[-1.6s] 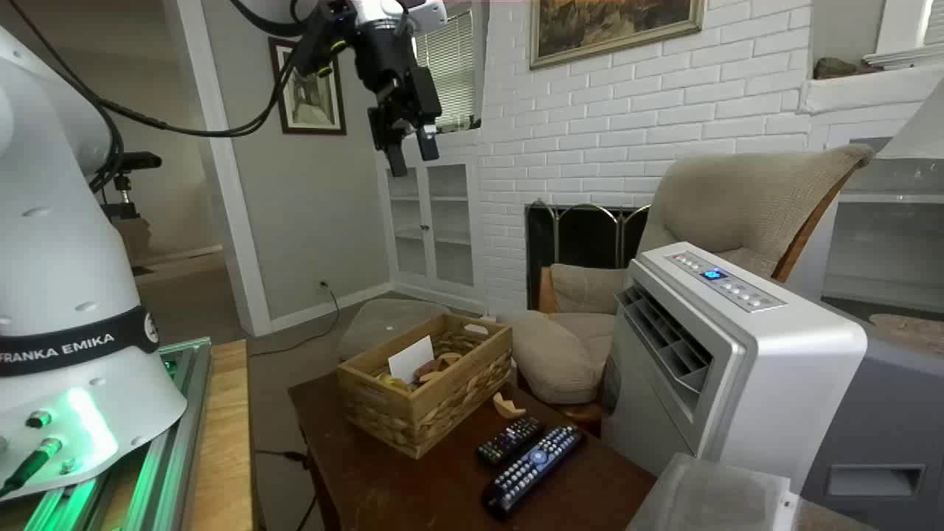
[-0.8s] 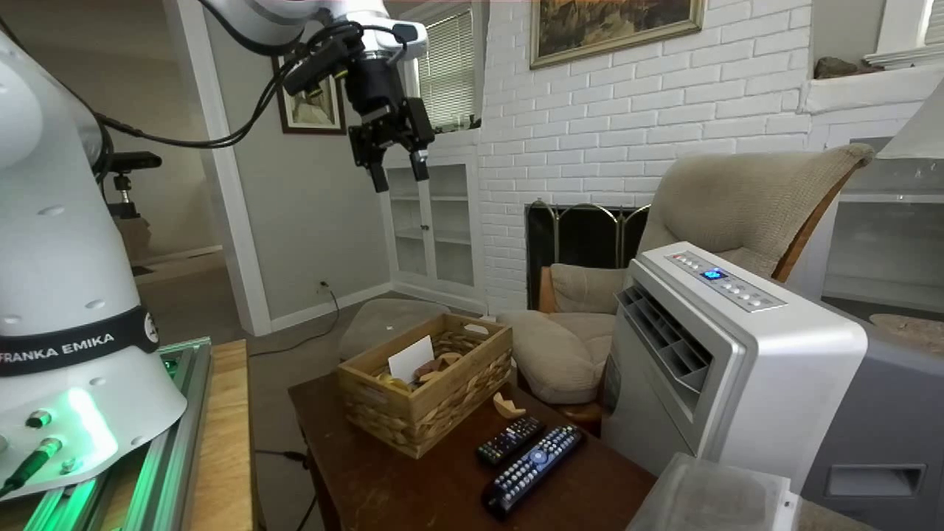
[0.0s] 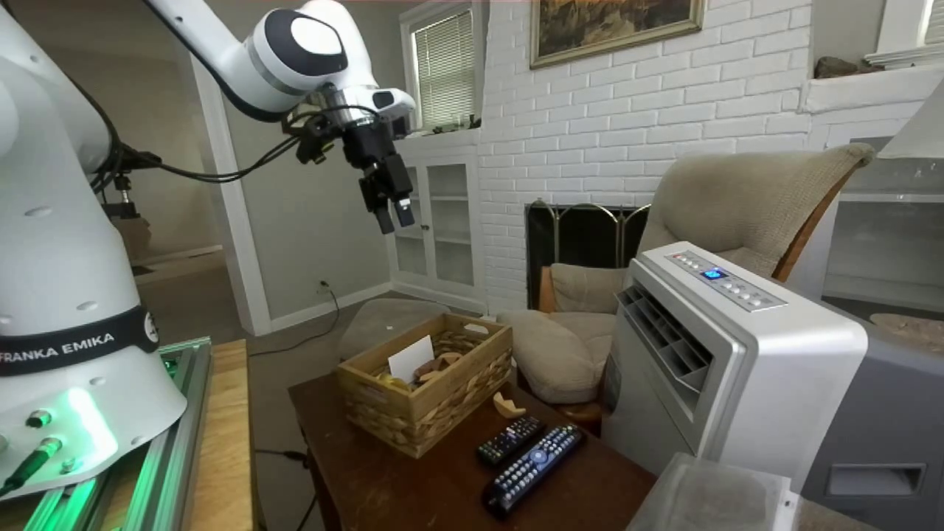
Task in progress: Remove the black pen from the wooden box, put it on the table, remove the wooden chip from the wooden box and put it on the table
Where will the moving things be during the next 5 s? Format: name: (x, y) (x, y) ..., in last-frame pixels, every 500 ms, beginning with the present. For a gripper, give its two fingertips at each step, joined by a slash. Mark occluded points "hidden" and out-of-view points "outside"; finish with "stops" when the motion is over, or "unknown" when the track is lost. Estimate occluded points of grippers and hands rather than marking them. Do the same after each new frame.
gripper: (409, 224)/(391, 232) (398, 247)/(379, 253) (403, 262)/(385, 259) (423, 292)/(404, 282) (424, 315)/(417, 301) (419, 326)/(417, 314) (427, 332)/(428, 320) (434, 360)/(433, 347) (436, 370)/(437, 356) (447, 370)/(448, 355) (450, 383)/(451, 369)

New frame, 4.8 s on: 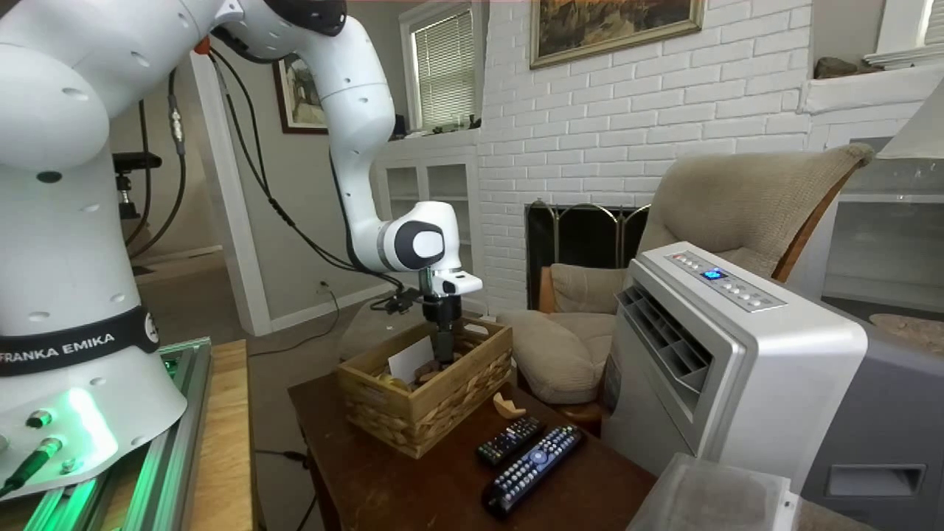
black pen: hidden hidden hidden hidden (440, 358) (422, 337) (396, 321) (374, 308) (368, 309) (364, 317) (365, 339)
gripper: (449, 379)/(449, 364) (453, 387)/(454, 375) (457, 384)/(457, 379) (458, 383)/(458, 380) (451, 365)/(451, 363) (434, 338)/(434, 337) (402, 317)/(401, 315) (382, 309)/(381, 308) (382, 306)/(380, 305) (369, 317)/(366, 316) (375, 337)/(372, 336)

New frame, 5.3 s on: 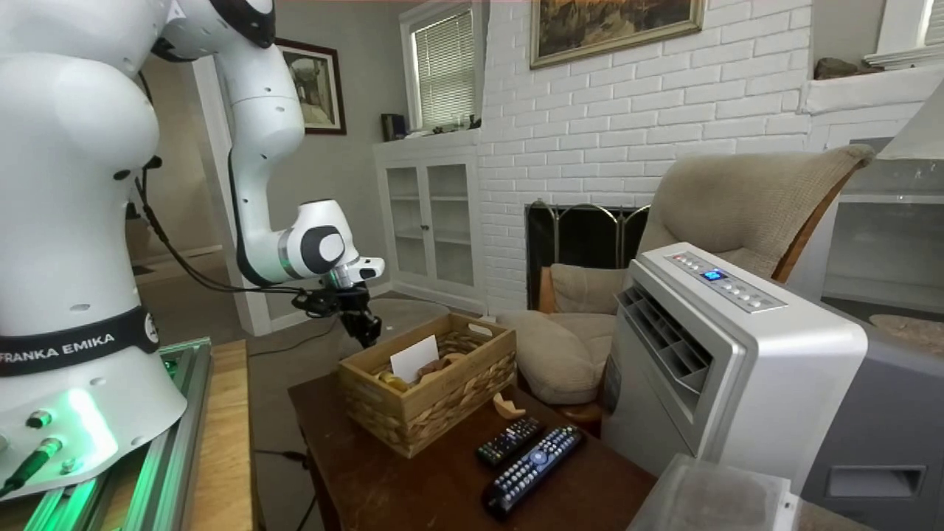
gripper: (373, 350)/(369, 349) (382, 358)/(378, 357) (390, 366)/(382, 363) (391, 358)/(372, 352) (395, 322)/(376, 313) (419, 315)/(409, 305) (422, 331)/(421, 319) (429, 353)/(433, 338) (438, 369)/(449, 351) (431, 381)/(446, 365) (436, 381)/(445, 372)

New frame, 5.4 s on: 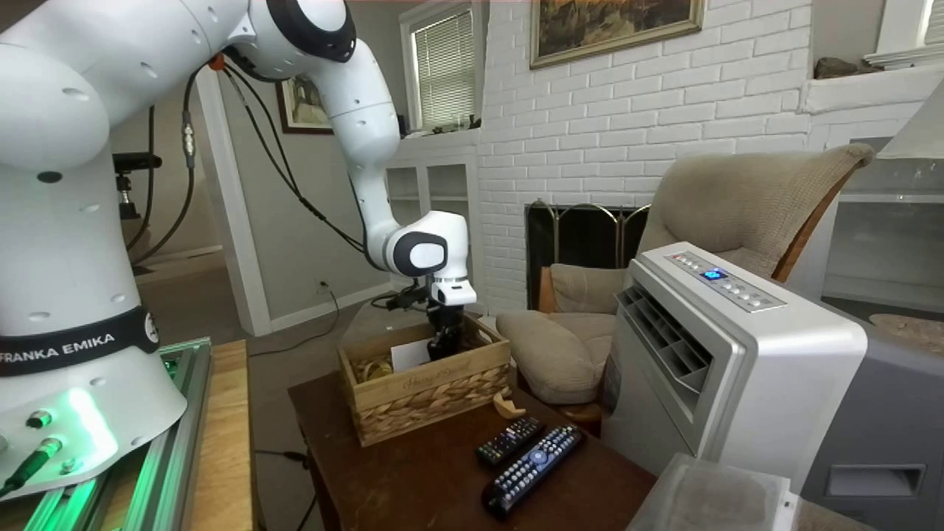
gripper: (443, 378)/(448, 373) (440, 377)/(443, 375) (424, 380)/(438, 372) (413, 371)/(439, 363) (404, 371)/(435, 364) (409, 374)/(440, 364) (409, 382)/(441, 371) (409, 384)/(437, 375) (419, 384)/(431, 379) (419, 384)/(432, 380) (403, 383)/(432, 373)

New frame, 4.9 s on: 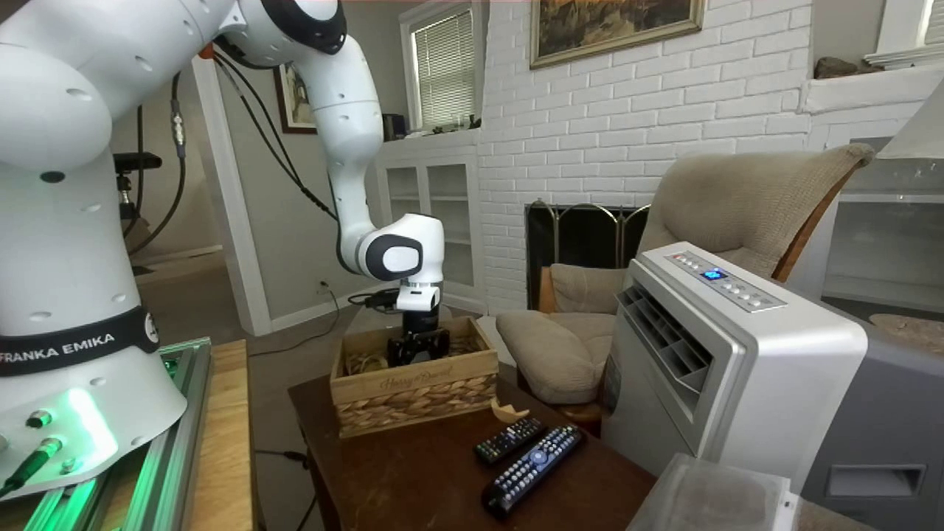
curved wooden chip: hidden hidden hidden hidden hidden (427, 333) (451, 318) (485, 318) (500, 340) (510, 355) (507, 363)
gripper: (405, 384)/(433, 375) (396, 382)/(425, 372) (401, 383)/(413, 379) (403, 382)/(411, 379) (405, 359)/(413, 355) (417, 331)/(422, 328) (453, 316)/(453, 314) (496, 316)/(490, 315) (514, 340)/(504, 338) (520, 355)/(508, 353) (517, 363)/(505, 361)

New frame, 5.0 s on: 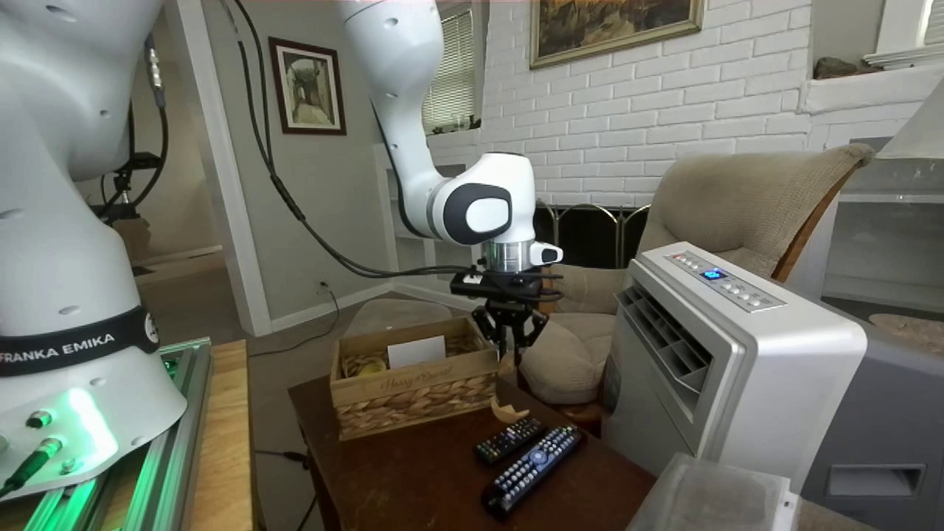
curved wooden chip: (507, 363) (512, 377) (507, 389) (503, 394) (500, 399) (498, 403) (500, 402) (503, 401) (504, 403) (512, 406) (524, 410)
gripper: (517, 363)/(505, 361) (522, 375)/(510, 373) (518, 388)/(506, 385) (510, 396)/(498, 393) (508, 399)/(496, 396) (506, 404)/(494, 401) (510, 403)/(499, 400) (513, 401)/(502, 398) (513, 403)/(502, 400) (523, 407)/(510, 404) (542, 408)/(504, 400)

